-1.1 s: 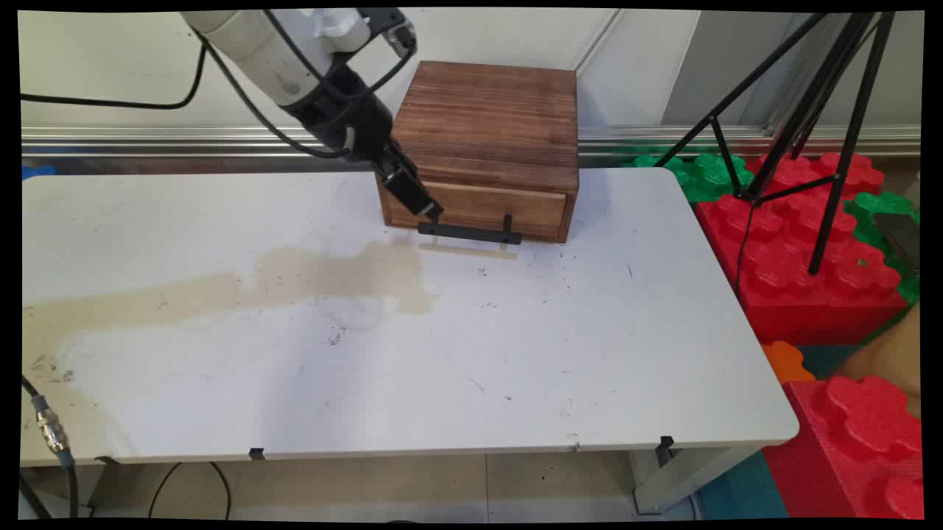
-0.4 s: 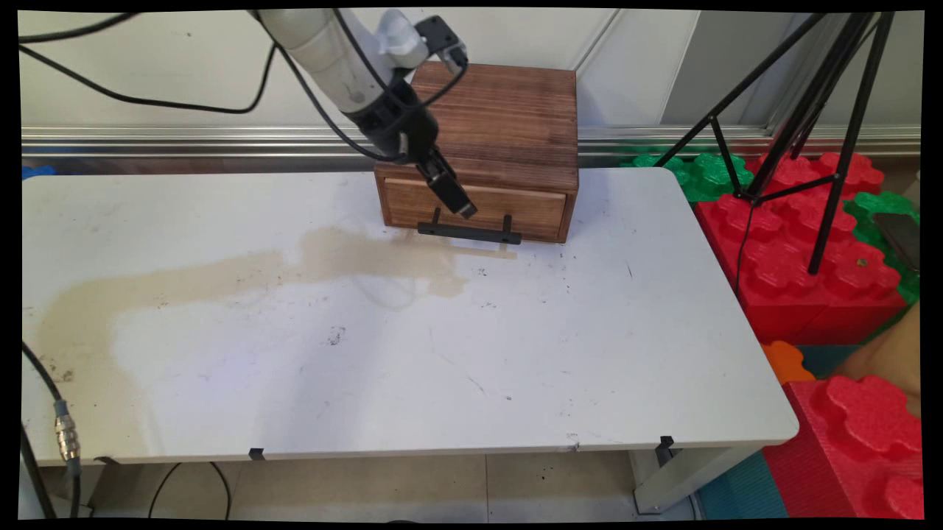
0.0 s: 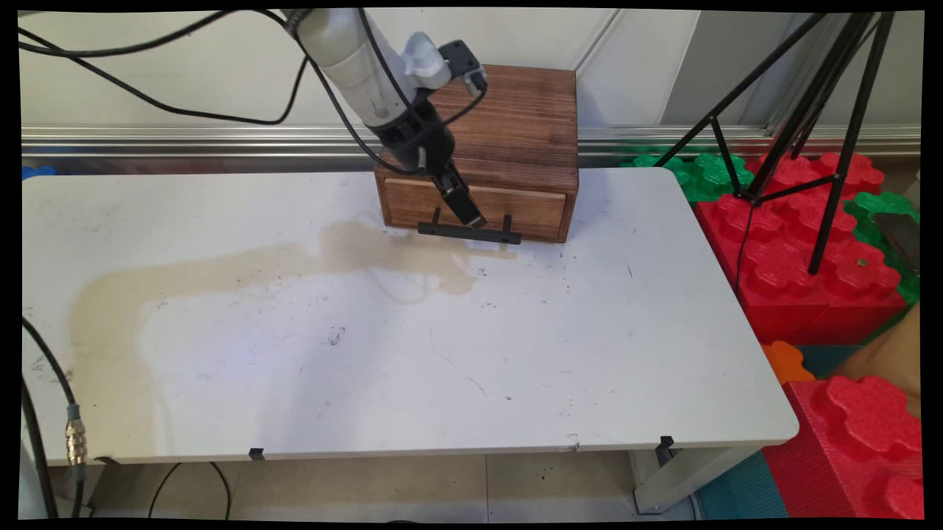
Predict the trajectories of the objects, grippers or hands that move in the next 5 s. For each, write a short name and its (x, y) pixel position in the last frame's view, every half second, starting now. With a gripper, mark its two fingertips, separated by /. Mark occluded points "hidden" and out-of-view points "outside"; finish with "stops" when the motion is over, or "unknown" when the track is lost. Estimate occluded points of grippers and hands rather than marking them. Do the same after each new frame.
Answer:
wooden drawer with black handle: (476, 203) (476, 203) (476, 203) (476, 203) (476, 203) (476, 203) (476, 207) (474, 213) (472, 221) (471, 229) (469, 235)
black robot gripper: (479, 227)/(482, 212) (476, 242)/(477, 218) (474, 251)/(474, 222) (472, 258)/(471, 227) (466, 266)/(467, 232) (461, 270)/(462, 236) (456, 278)/(459, 243) (454, 288)/(457, 251) (452, 304)/(455, 265) (450, 320)/(453, 280) (448, 336)/(451, 294)

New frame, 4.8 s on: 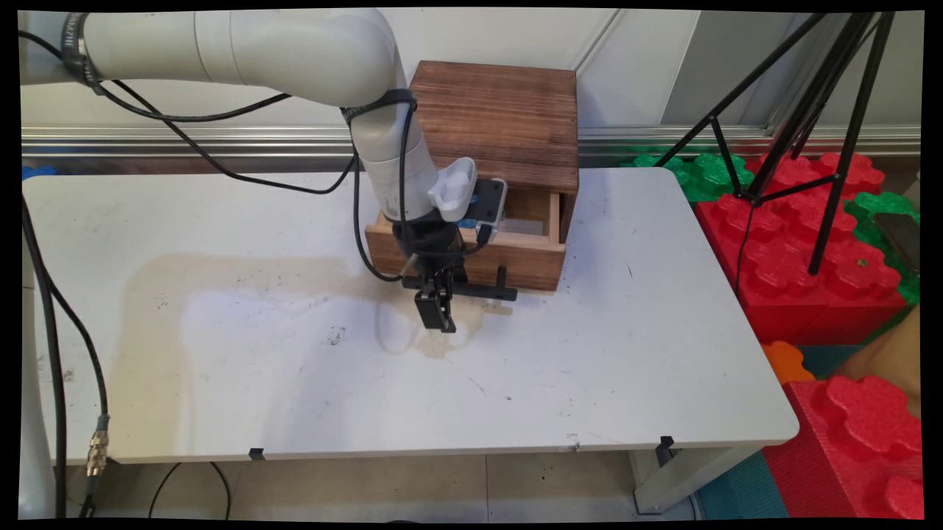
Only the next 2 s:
wooden drawer with black handle: (470, 233) (469, 240) (467, 245) (465, 251) (464, 256)
black robot gripper: (448, 330)/(451, 289) (448, 346)/(451, 302) (445, 358)/(448, 313) (443, 370)/(446, 324) (441, 380)/(443, 333)

